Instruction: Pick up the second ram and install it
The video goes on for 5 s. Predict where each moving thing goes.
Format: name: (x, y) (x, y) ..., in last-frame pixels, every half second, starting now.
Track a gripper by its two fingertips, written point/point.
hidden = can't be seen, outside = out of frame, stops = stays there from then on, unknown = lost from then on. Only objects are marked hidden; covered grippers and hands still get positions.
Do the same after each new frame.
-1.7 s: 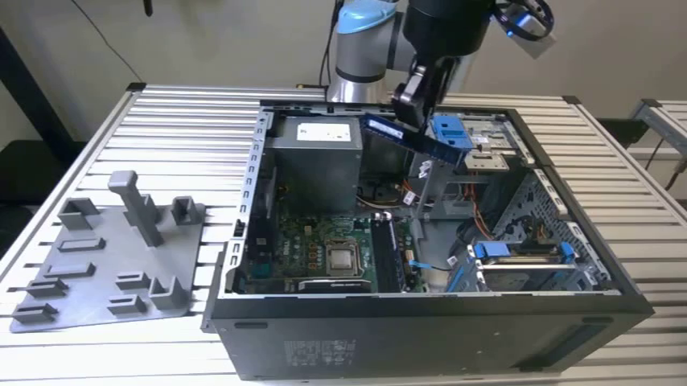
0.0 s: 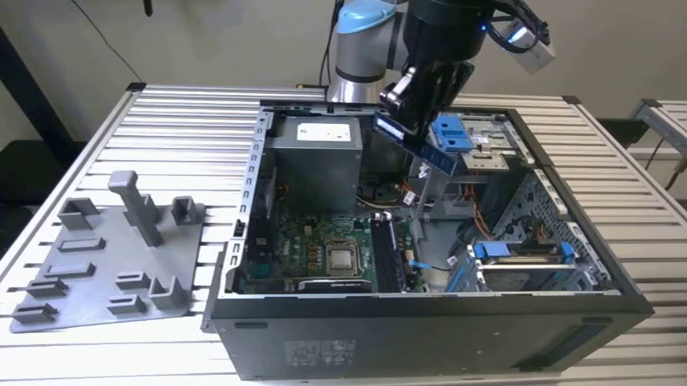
blue RAM stick: (414, 144) (414, 145) (415, 146) (415, 148) (415, 150) (415, 154) (415, 158) (415, 163) (415, 168) (415, 171) (414, 173)
gripper: (414, 142)/(412, 143) (414, 143)/(412, 145) (415, 144)/(412, 145) (415, 144)/(413, 145) (415, 146)/(413, 147) (415, 150)/(413, 151) (415, 154)/(412, 154) (415, 157)/(412, 157) (415, 160)/(412, 160) stops

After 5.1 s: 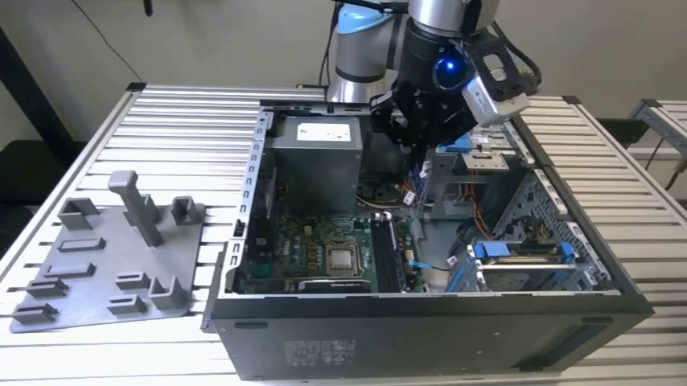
blue RAM stick: (414, 174) (414, 175) (414, 177) (414, 179) (414, 181) (413, 183) (413, 185) (413, 188) (412, 190) (407, 194) (401, 199)
gripper: (415, 164)/(412, 164) (415, 166)/(412, 166) (415, 167)/(412, 167) (414, 170)/(411, 170) (414, 173)/(410, 173) (414, 173)/(410, 173) (413, 175)/(410, 175) (413, 177)/(409, 177) (412, 179)/(409, 179) (409, 182)/(406, 182) (398, 186)/(395, 186)

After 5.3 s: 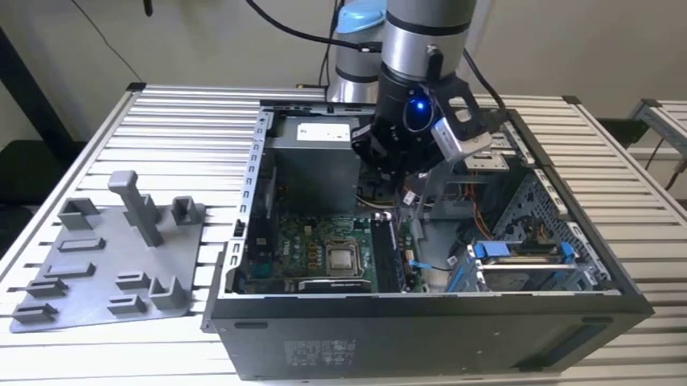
blue RAM stick: (397, 202) (395, 206) (393, 211) (393, 217) (392, 224) (392, 231) (392, 237) (393, 243) (393, 250) (392, 254) (390, 256)
gripper: (396, 189)/(393, 189) (395, 193)/(392, 193) (394, 198)/(391, 198) (393, 201)/(390, 202) (393, 211)/(390, 211) (393, 221)/(390, 221) (393, 229)/(390, 229) (393, 235)/(390, 235) (392, 239)/(389, 239) (391, 242)/(388, 242) (389, 244)/(386, 245)

